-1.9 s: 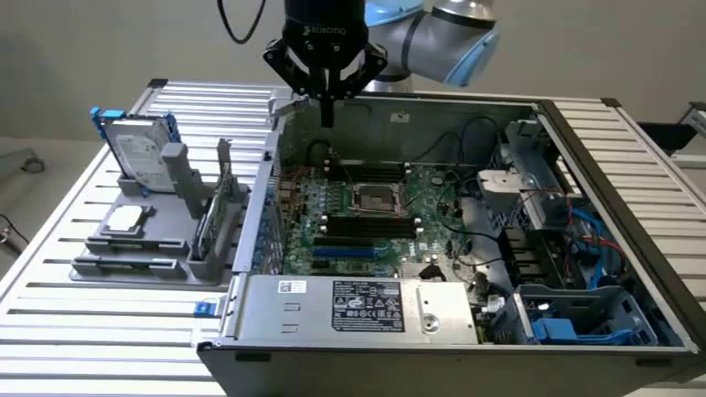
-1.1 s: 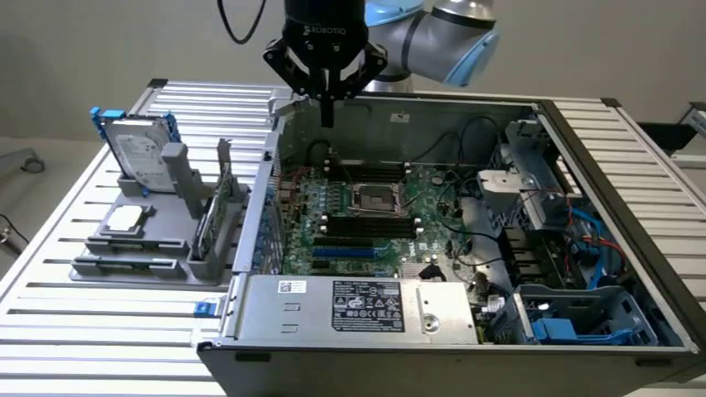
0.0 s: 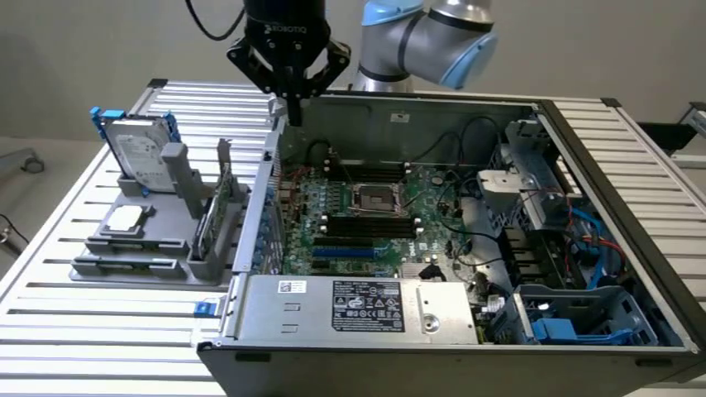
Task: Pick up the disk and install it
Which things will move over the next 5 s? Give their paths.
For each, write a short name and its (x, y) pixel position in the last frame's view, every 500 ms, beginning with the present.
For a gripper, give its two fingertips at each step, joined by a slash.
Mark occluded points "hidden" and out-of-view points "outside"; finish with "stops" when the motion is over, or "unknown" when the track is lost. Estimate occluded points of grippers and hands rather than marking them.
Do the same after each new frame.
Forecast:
gripper: (299, 128)/(299, 128) (281, 126)/(280, 126) (264, 123)/(263, 123) (247, 119)/(246, 119) (231, 116)/(230, 116) (214, 113)/(214, 113) (198, 111)/(198, 111) (183, 108)/(182, 108) (167, 106)/(167, 106) (153, 103)/(152, 103) (138, 100)/(137, 100)

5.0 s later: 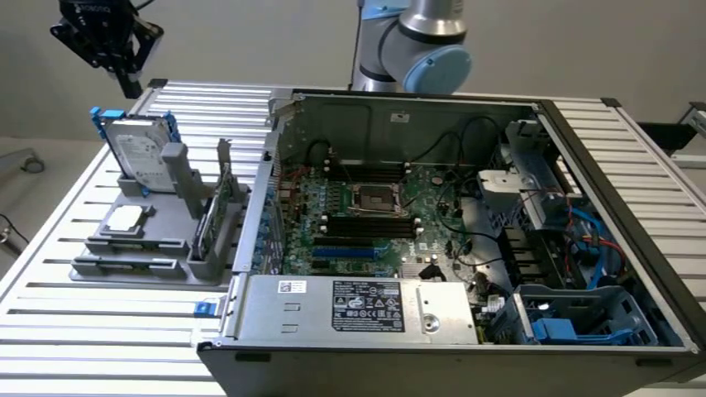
gripper: (138, 100)/(137, 100) (123, 98)/(122, 98) (112, 97)/(112, 97) stops

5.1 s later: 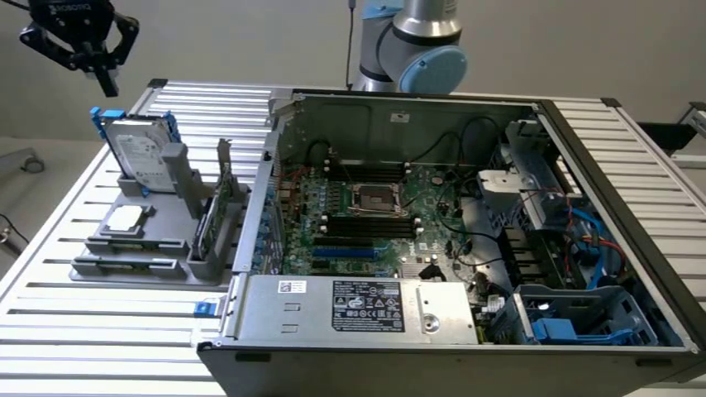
gripper: (115, 98)/(115, 99) (116, 99)/(116, 99) (117, 98)/(116, 99) (117, 99)/(117, 99) (117, 100)/(116, 100) (115, 102)/(114, 102) (109, 107)/(109, 107) (105, 109)/(105, 110) (108, 111)/(108, 111) (112, 112)/(111, 112) (115, 113)/(114, 113)

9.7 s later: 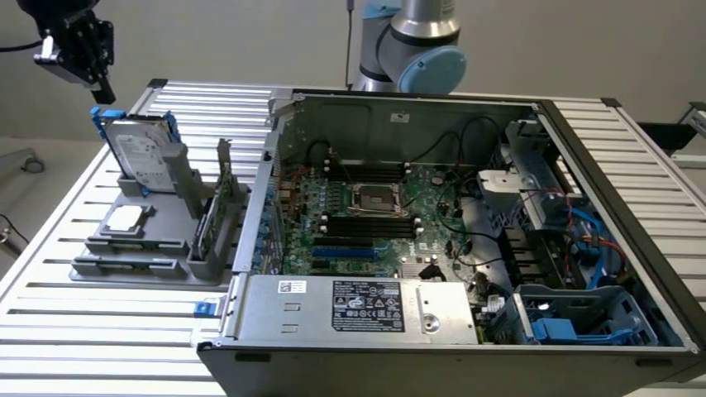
gripper: (109, 106)/(109, 106) (109, 106)/(109, 107) (111, 105)/(108, 109) (113, 101)/(105, 112) (117, 101)/(104, 118) (119, 106)/(107, 123) (122, 111)/(110, 128) (124, 116)/(113, 133) (127, 120)/(115, 138) (129, 125)/(118, 143) (131, 130)/(121, 147)

